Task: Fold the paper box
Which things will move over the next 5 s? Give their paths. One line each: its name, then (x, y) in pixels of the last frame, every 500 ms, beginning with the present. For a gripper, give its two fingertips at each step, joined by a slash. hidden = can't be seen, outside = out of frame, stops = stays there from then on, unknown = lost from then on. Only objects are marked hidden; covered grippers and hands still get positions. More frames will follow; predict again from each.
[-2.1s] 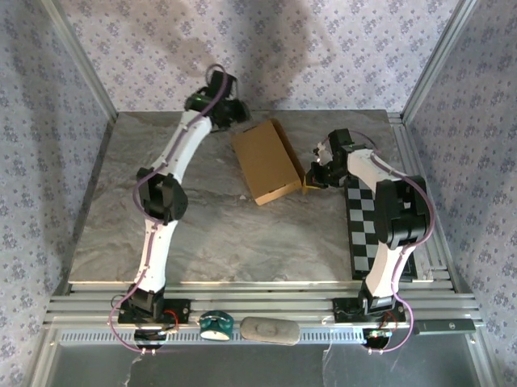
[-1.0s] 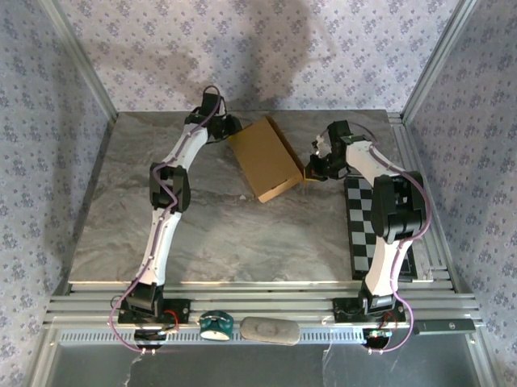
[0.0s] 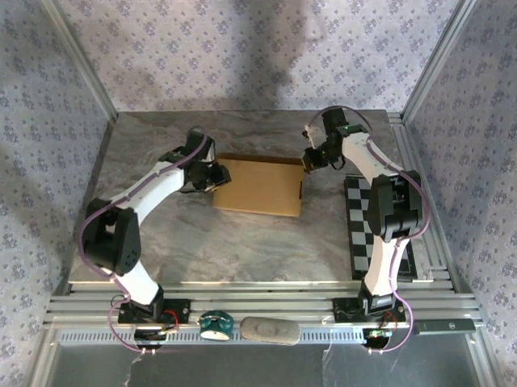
brown cardboard box: (258, 185) (256, 183) (253, 182) (251, 181) (251, 181) (251, 181) (248, 181) (248, 181) (249, 181) (246, 182) (242, 184)
robot's left gripper: (218, 186)/(227, 181) (182, 156)/(191, 151) (196, 153)/(204, 152) (193, 148)/(200, 146) (201, 157)/(207, 156) (201, 157)/(208, 156) (206, 157)/(207, 157) (205, 151)/(205, 151) (207, 157)/(207, 157) (197, 156)/(204, 153) (219, 155)/(223, 152)
robot's right gripper: (306, 165)/(306, 165) (298, 158)/(298, 158) (297, 156)/(297, 156) (297, 156)/(297, 156) (297, 156)/(297, 156) (296, 156)/(296, 156) (294, 157)/(294, 157) (292, 158)/(292, 158) (293, 156)/(293, 156) (289, 157)/(289, 157) (287, 157)/(287, 157)

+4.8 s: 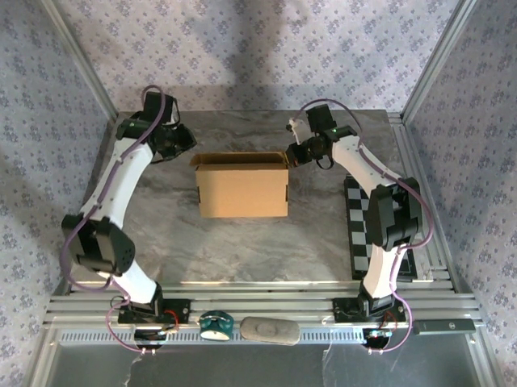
brown cardboard box: (242, 184) (242, 185) (239, 181) (236, 177) (235, 175) (234, 175) (232, 173) (231, 174) stops
robot's left gripper: (186, 148)/(192, 144) (246, 175)/(252, 170) (239, 177)/(245, 169) (228, 172)/(233, 164) (230, 167)/(233, 161) (230, 168)/(232, 162) (229, 167)/(231, 161) stops
robot's right gripper: (288, 158)/(288, 158) (287, 156)/(287, 156) (286, 157)/(286, 157) (283, 158)/(283, 158) (282, 162)/(282, 162) (280, 163)/(280, 163) (276, 158)/(276, 158) (275, 155)/(275, 155) (273, 155)/(273, 155) (274, 159)/(274, 159) (272, 160)/(272, 160)

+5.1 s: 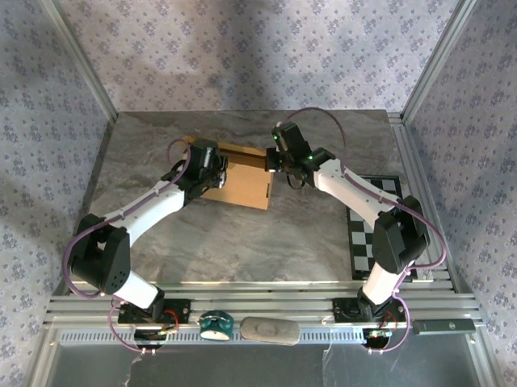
brown cardboard box: (228, 173) (221, 167) (220, 168) (217, 177) (217, 181) stops
robot's left gripper: (226, 167)/(227, 162) (231, 163)/(231, 158) (231, 171)/(232, 161) (214, 175)/(214, 152) (204, 188)/(204, 162) (204, 181)/(206, 156) (206, 180)/(208, 163) (207, 181)/(208, 167) stops
robot's right gripper: (271, 158)/(271, 158) (265, 154)/(265, 154) (263, 158)/(263, 158) (261, 159)/(261, 159) (260, 159)/(260, 159) (260, 159)/(260, 159) (259, 162)/(259, 162) (256, 171)/(263, 168) (259, 158)/(276, 158) (260, 156)/(271, 167) (260, 161)/(268, 171)

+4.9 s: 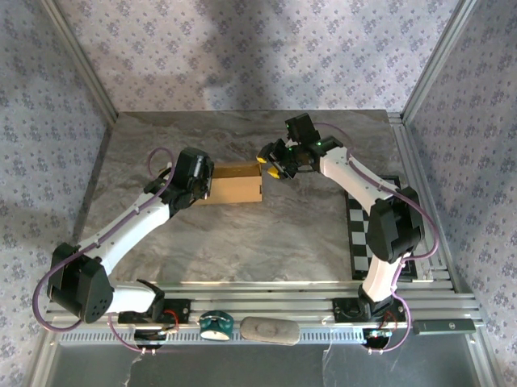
robot's left gripper: (207, 182)/(209, 168) (207, 182)/(209, 169) (208, 184)/(210, 170) (207, 186)/(209, 173) (206, 187)/(209, 174) (181, 174)/(192, 154) (148, 180)/(163, 175) (152, 167)/(171, 171) (148, 158)/(165, 153) (154, 175)/(162, 163) (153, 179)/(161, 169)
robot's right gripper: (260, 161)/(268, 171) (261, 165)/(271, 171) (263, 167)/(272, 169) (263, 164)/(275, 170) (261, 172)/(270, 177) (262, 171)/(272, 175) (262, 169)/(272, 174) (266, 164)/(277, 168) (240, 179)/(251, 162) (242, 171)/(247, 143) (237, 188)/(242, 162)

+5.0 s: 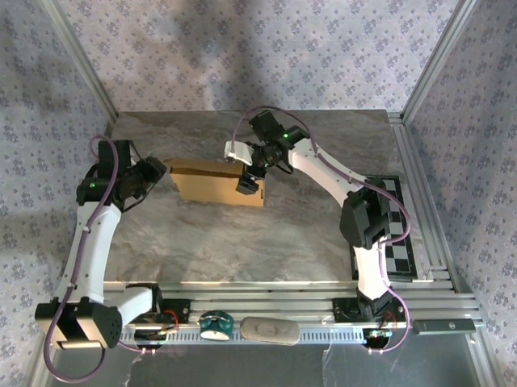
brown cardboard box: (220, 182) (220, 182) (220, 180) (227, 180) (239, 180) (250, 180) (249, 179) (247, 179) (245, 181) (246, 187) (247, 192)
robot's left gripper: (153, 180)/(161, 169) (155, 186)/(163, 176) (158, 188)/(165, 179) (158, 187)/(166, 178) (166, 178)/(174, 170) (197, 168)/(204, 157) (200, 168)/(206, 153) (203, 165)/(206, 153) (201, 160)/(204, 148) (208, 163)/(210, 156) (209, 168)/(210, 165)
robot's right gripper: (237, 188)/(242, 162) (237, 185)/(242, 161) (238, 186)/(241, 169) (237, 184)/(240, 172) (261, 186)/(264, 173) (268, 186)/(272, 173) (264, 188)/(267, 174) (263, 187)/(267, 173) (260, 189)/(264, 176) (259, 192)/(264, 178) (259, 199)/(265, 184)

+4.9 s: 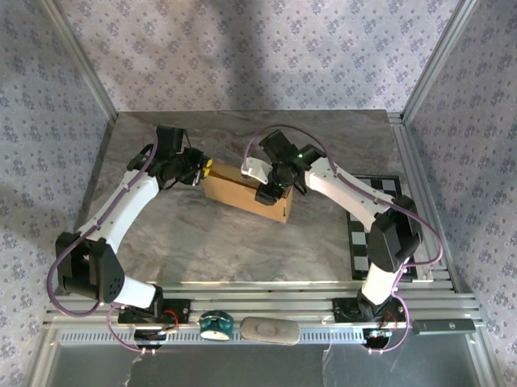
brown cardboard box: (247, 191) (246, 198) (246, 199) (246, 200) (246, 198) (246, 198) (253, 201) (262, 205) stops
robot's left gripper: (209, 168)/(210, 164) (211, 170)/(212, 167) (211, 173)/(212, 170) (211, 172)/(212, 170) (213, 167)/(214, 165) (201, 169)/(207, 149) (182, 178)/(197, 174) (191, 175)/(208, 188) (202, 176)/(216, 196) (207, 179)/(216, 194) (207, 173)/(216, 188)
robot's right gripper: (259, 198)/(265, 183) (260, 203)/(266, 187) (259, 204)/(265, 189) (260, 204)/(266, 193) (259, 205)/(267, 190) (260, 203)/(266, 191) (272, 204)/(277, 192) (282, 211)/(285, 198) stops

